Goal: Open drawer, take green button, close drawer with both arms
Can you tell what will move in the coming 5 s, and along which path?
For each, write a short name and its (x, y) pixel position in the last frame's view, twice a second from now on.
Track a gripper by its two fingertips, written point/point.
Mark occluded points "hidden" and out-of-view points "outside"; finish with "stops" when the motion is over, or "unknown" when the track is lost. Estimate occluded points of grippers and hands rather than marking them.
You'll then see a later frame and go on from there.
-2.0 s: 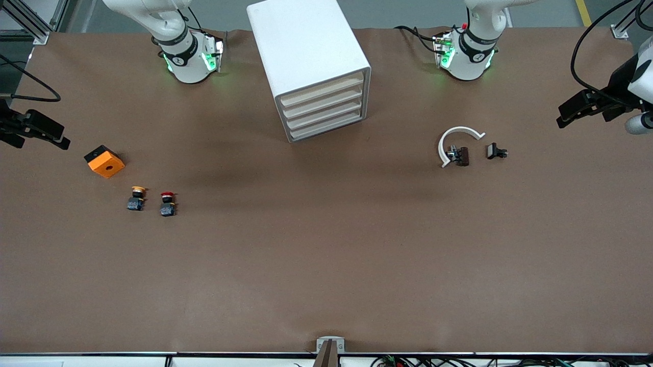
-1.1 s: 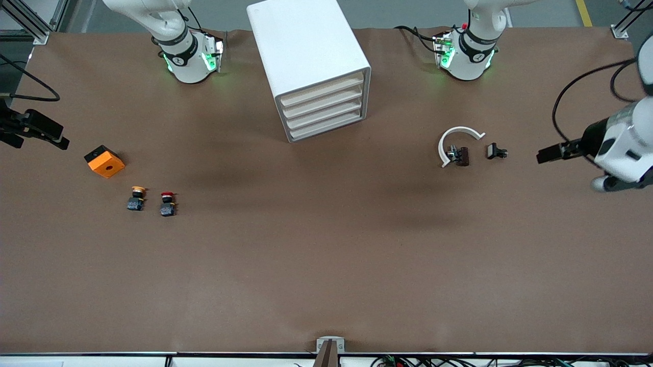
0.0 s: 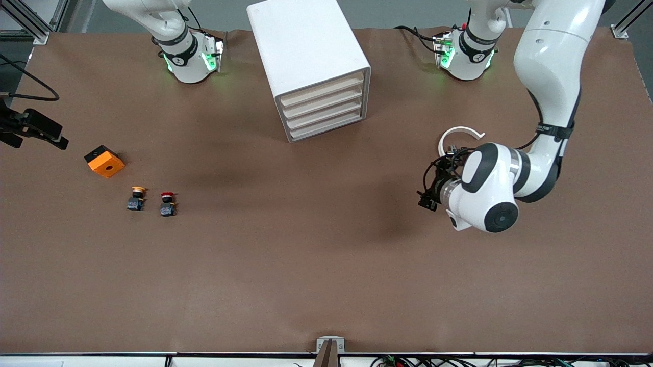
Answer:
white drawer: (315, 92) (315, 92) (315, 92) (315, 92) (315, 92) (315, 92) (316, 95) (325, 113) (332, 128) (334, 134) (334, 134)
robot's left gripper: (421, 191)/(434, 165) (385, 169)/(387, 145) (354, 147)/(353, 129) (338, 130)/(336, 119) (331, 119)/(329, 110) (329, 114)/(328, 111) (332, 120)/(331, 117) (341, 140)/(340, 137) (349, 156)/(349, 153) (359, 173)/(357, 163) (387, 202)/(382, 178)
robot's right gripper: (22, 144)/(65, 146) (22, 144)/(65, 146) (22, 144)/(65, 146) (22, 144)/(65, 146) (22, 144)/(65, 146) (22, 144)/(65, 146) (16, 143)/(59, 145) (22, 144)/(65, 145) (78, 146)/(119, 148) (184, 122)/(218, 138) (268, 120)/(291, 143)

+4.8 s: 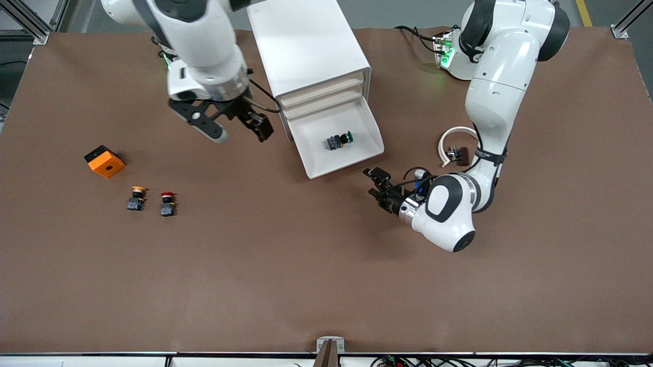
green push button: (340, 140) (340, 140) (340, 140) (340, 140) (340, 140) (340, 140) (340, 140) (340, 140) (331, 140) (312, 140) (289, 141)
robot's left gripper: (370, 189)/(365, 171) (409, 210)/(405, 183) (454, 226)/(461, 196) (496, 227)/(514, 198) (504, 219)/(530, 196) (505, 201)/(535, 188) (507, 176)/(540, 170) (481, 174)/(513, 171) (455, 180)/(486, 178) (418, 188)/(445, 182) (382, 183)/(407, 176)
robot's right gripper: (234, 118)/(263, 138) (290, 124)/(309, 149) (311, 126)/(328, 150) (321, 128)/(340, 148) (323, 128)/(342, 148) (323, 131)/(341, 151) (322, 134)/(339, 155) (327, 140)/(337, 152) (329, 142)/(336, 151) (324, 140)/(332, 149) (273, 142)/(283, 152)

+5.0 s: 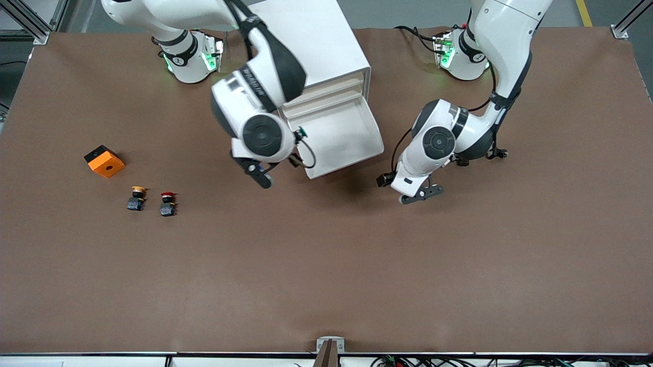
white drawer: (334, 134) (334, 134) (325, 114) (317, 96) stops
green push button: (294, 140) (216, 159) (188, 185) (182, 203) (188, 202) (193, 201) stops
robot's left gripper: (383, 184)/(408, 176) (356, 176)/(381, 168) (336, 156)/(360, 148) (323, 129)/(346, 122) (319, 125)/(342, 116) (342, 170)/(365, 156) (406, 214)/(428, 196) (462, 223)/(487, 206) (517, 211)/(550, 197) (557, 168)/(597, 158) (574, 126)/(616, 120)
robot's right gripper: (277, 141)/(288, 151) (200, 167)/(214, 172) (164, 202)/(178, 203) (174, 217)/(187, 216) (180, 214)/(192, 213) (185, 212)/(197, 211) (183, 212)/(200, 210) (176, 209)/(203, 207) (162, 196)/(191, 195) (141, 178)/(173, 177) (113, 163)/(147, 163)

